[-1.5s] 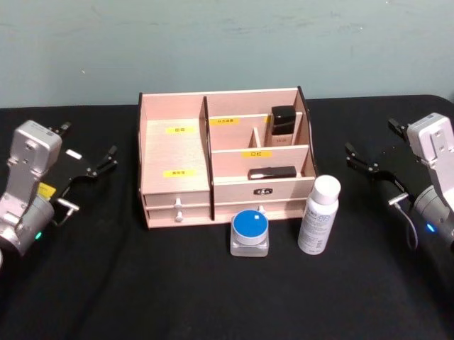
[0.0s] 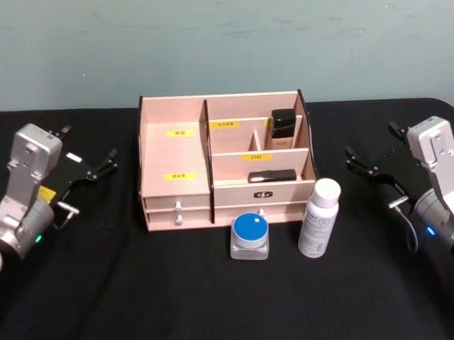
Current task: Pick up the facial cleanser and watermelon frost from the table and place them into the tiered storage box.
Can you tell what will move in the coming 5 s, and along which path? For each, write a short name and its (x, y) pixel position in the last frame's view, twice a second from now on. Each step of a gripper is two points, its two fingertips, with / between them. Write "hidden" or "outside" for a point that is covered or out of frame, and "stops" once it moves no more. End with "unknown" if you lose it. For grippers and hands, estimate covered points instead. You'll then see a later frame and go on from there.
robot's right gripper: (351, 148)/(391, 125) (349, 150)/(389, 127) (343, 143)/(384, 118) (335, 159)/(376, 129) (317, 208)/(353, 180) (311, 223)/(345, 196) (304, 220)/(337, 194) (297, 215)/(330, 189) (297, 214)/(329, 189) (303, 208)/(323, 193) (303, 208)/(323, 193)

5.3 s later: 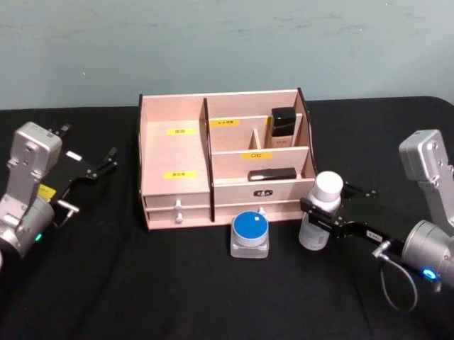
white bottle: (321, 211) (314, 171) (287, 143) (260, 115) (248, 105) (245, 106) (239, 120) (240, 130) (238, 128) stops
robot's right gripper: (306, 203)/(326, 187) (298, 162)/(319, 145) (263, 117)/(284, 101) (239, 97)/(260, 81) (232, 94)/(253, 79) (230, 96)/(249, 81) (225, 110)/(244, 96) (226, 123)/(244, 109) (224, 125)/(244, 109) (221, 113)/(253, 87) (229, 144)/(261, 112)

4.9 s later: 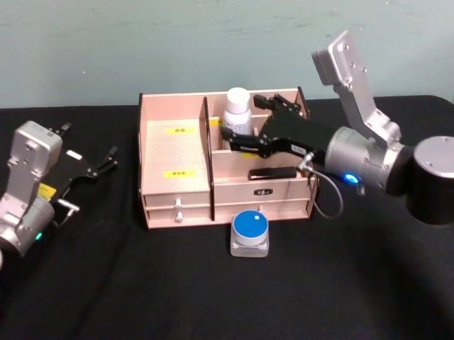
robot's right gripper: (225, 133)/(257, 102) (244, 198)/(278, 165) (257, 258)/(291, 228) (247, 259)/(281, 230) (242, 249)/(274, 220) (236, 241)/(268, 213) (233, 242)/(264, 213) (236, 240)/(268, 211) (237, 239)/(269, 210) (239, 236)/(265, 213) (240, 235)/(264, 214)

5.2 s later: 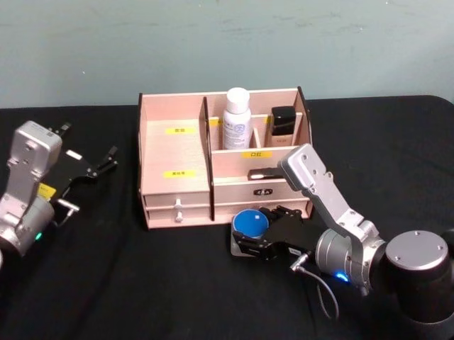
clear jar with blue lid: (250, 233) (225, 212) (199, 192) (179, 171) (180, 153) (180, 144) (178, 147) stops
robot's right gripper: (240, 236)/(263, 214) (223, 217)/(246, 193) (182, 200)/(206, 173) (169, 172)/(192, 147) (172, 147)/(195, 125) (169, 147)/(192, 126) (167, 150)/(195, 123) (165, 144)/(198, 113) (188, 113)/(227, 80) (291, 82)/(340, 54) (353, 103)/(405, 84)

